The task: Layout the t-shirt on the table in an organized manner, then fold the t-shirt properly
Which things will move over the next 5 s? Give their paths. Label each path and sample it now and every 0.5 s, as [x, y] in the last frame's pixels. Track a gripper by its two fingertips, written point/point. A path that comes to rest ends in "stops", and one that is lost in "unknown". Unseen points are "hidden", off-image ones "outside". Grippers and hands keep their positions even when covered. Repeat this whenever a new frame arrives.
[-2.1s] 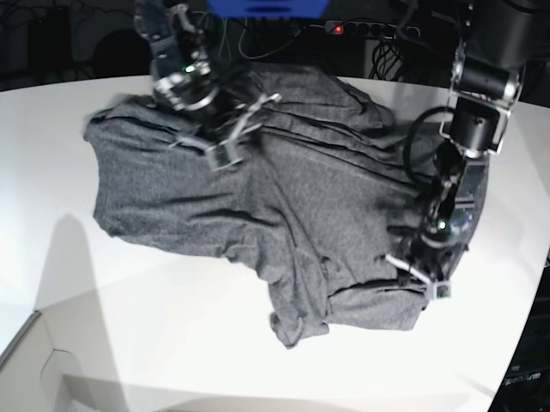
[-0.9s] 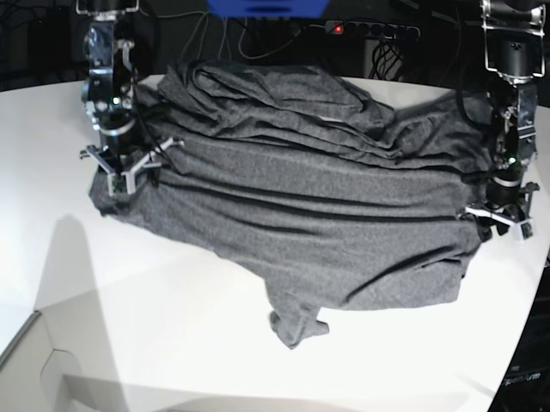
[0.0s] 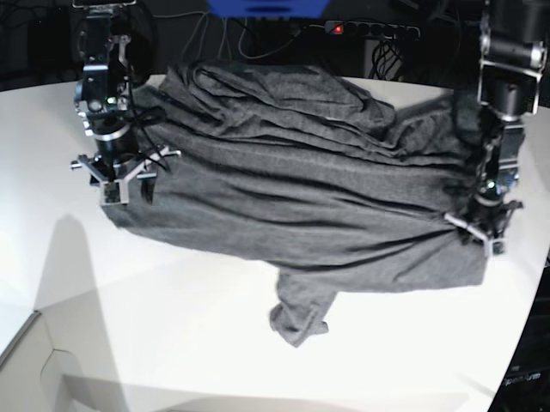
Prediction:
grey long-sleeved t-shirt: [315, 182] [316, 182] [316, 182] [316, 182] [316, 183] [318, 187] [320, 192] stops
robot's left gripper: [472, 242]/[457, 245] [479, 294]/[463, 298] [335, 316]/[318, 315] [330, 306]/[313, 304] [325, 299]/[324, 299] [312, 345]/[311, 345] [370, 392]/[369, 392] [380, 393]/[379, 393] outside [396, 407]/[395, 408] [455, 337]/[435, 343]
robot's right gripper: [150, 200]/[128, 202] [151, 203]/[129, 204] [154, 194]/[132, 195] [155, 187]/[133, 189] [155, 187]/[134, 189] [155, 186]/[134, 188] [156, 187]/[134, 188] [156, 187]/[135, 188] [160, 184]/[139, 186] [158, 192]/[137, 193] [155, 236]/[134, 237]

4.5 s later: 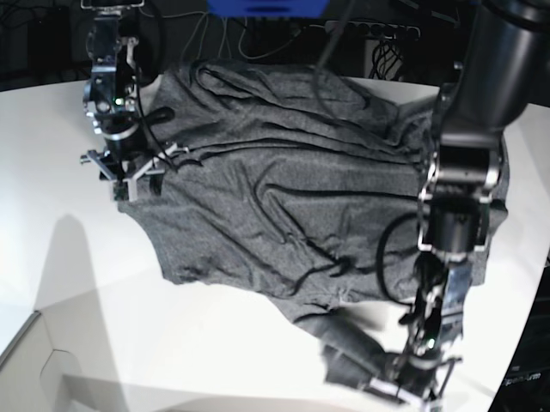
grey long-sleeved t-shirt: [319, 197] [318, 195] [318, 194] [306, 195] [282, 199] [275, 201] [275, 202] [275, 203] [277, 203] [276, 206] [275, 210]
robot's left gripper: [396, 407]/[395, 408] [455, 337]/[435, 343] [480, 257]/[452, 270] [470, 221]/[443, 232] [455, 235]/[426, 244] [448, 288]/[418, 298] [423, 277]/[393, 281] [441, 321]/[411, 322] [451, 324]/[422, 330] [443, 279]/[415, 289] [417, 251]/[388, 257]
robot's right gripper: [158, 192]/[137, 193] [155, 236]/[134, 237] [215, 272]/[194, 277] [219, 277]/[203, 281] [116, 276]/[100, 271] [154, 273]/[136, 272] [163, 244]/[145, 244] [159, 226]/[141, 226] [126, 231]/[107, 231] [128, 218]/[111, 218] [112, 257]/[94, 255]

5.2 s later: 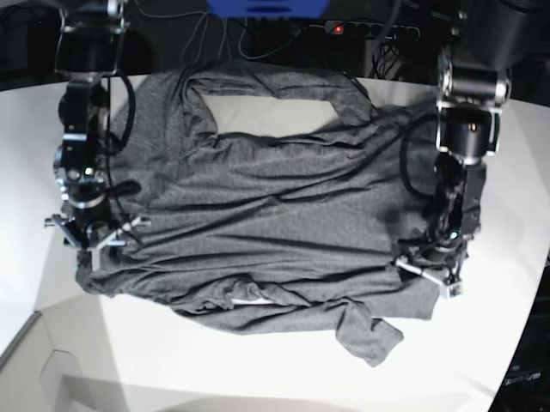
robot's left gripper: [426, 261]/[398, 270] [448, 299]/[419, 306] [421, 279]/[390, 283] [463, 179]/[433, 186] [468, 179]/[440, 186] [481, 198]/[453, 205] [501, 232]/[472, 242] [409, 173]/[373, 173] [393, 123]/[359, 122] [392, 120]/[390, 120] [433, 133]/[431, 134]
robot's right gripper: [115, 264]/[96, 263] [132, 225]/[113, 224] [140, 206]/[120, 206] [145, 187]/[126, 186] [148, 179]/[129, 178] [151, 186]/[133, 185] [111, 211]/[90, 209] [92, 191]/[72, 187] [95, 189]/[75, 186] [95, 185]/[75, 182] [150, 157]/[130, 157]

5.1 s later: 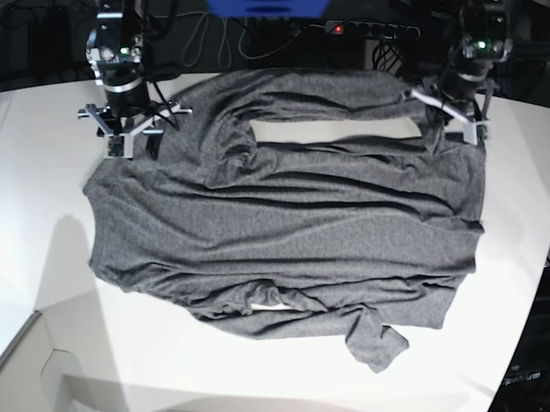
robot's left gripper: [432, 124]/[430, 124] [463, 111]/[462, 111] [480, 119]/[478, 119] [489, 114]/[474, 122] [512, 124]/[498, 135] [479, 135]/[466, 146] [480, 142]/[466, 153] [485, 156]/[472, 166] [491, 145]/[478, 155] [505, 155]/[491, 165] [472, 269]/[455, 276]
robot's right gripper: [155, 155]/[135, 154] [168, 154]/[149, 154] [167, 159]/[149, 160] [167, 154]/[148, 154] [160, 159]/[140, 159] [160, 162]/[140, 162] [159, 171]/[138, 171] [159, 157]/[140, 157] [152, 142]/[133, 144] [149, 169]/[129, 170] [153, 238]/[134, 237]

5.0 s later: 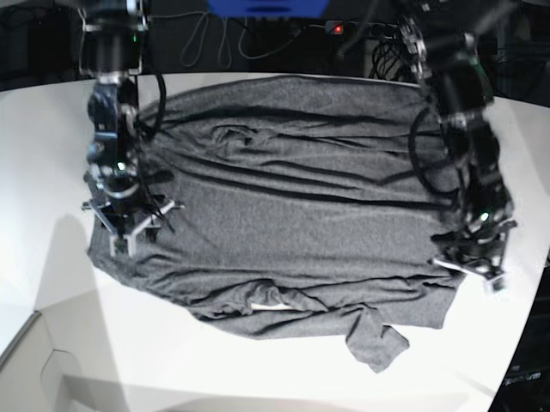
robot's left gripper: [472, 269]/[455, 276] [446, 274]/[429, 278] [448, 325]/[431, 329] [493, 274]/[475, 282] [476, 123]/[459, 131] [485, 83]/[471, 92] [477, 96]/[463, 105] [474, 102]/[460, 111] [462, 112]/[461, 113] [500, 124]/[499, 124] [518, 122]/[517, 122]
robot's right gripper: [153, 238]/[134, 237] [135, 269]/[118, 267] [118, 295]/[99, 294] [86, 217]/[68, 214] [92, 180]/[74, 176] [93, 170]/[76, 166] [94, 165]/[76, 161] [94, 162]/[76, 158] [94, 161]/[76, 158] [96, 163]/[78, 159] [145, 156]/[125, 156]

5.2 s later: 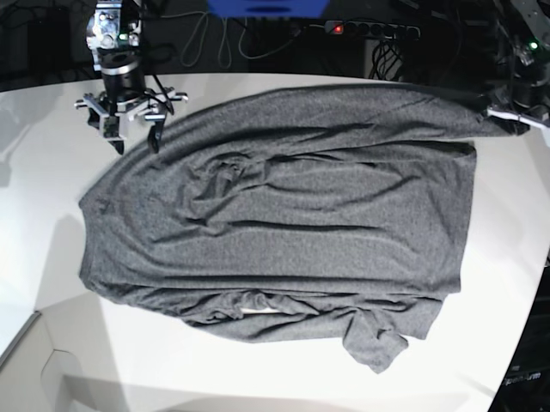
robot's left gripper: [517, 129]/[516, 130] [509, 137]/[508, 137] [500, 144]/[499, 144] [508, 153]/[500, 158] [511, 108]/[494, 121] [493, 119]/[479, 128] [486, 121]/[485, 121] [490, 122]/[489, 123] [489, 119]/[489, 120] [501, 134]/[500, 135] [501, 136]/[501, 136]
robot's right gripper: [155, 149]/[126, 150] [177, 127]/[144, 129] [184, 124]/[151, 127] [185, 124]/[152, 126] [185, 124]/[152, 127] [185, 124]/[152, 127] [183, 131]/[149, 134] [197, 125]/[164, 129] [191, 128]/[171, 130] [171, 139]/[169, 139] [147, 162]/[146, 162]

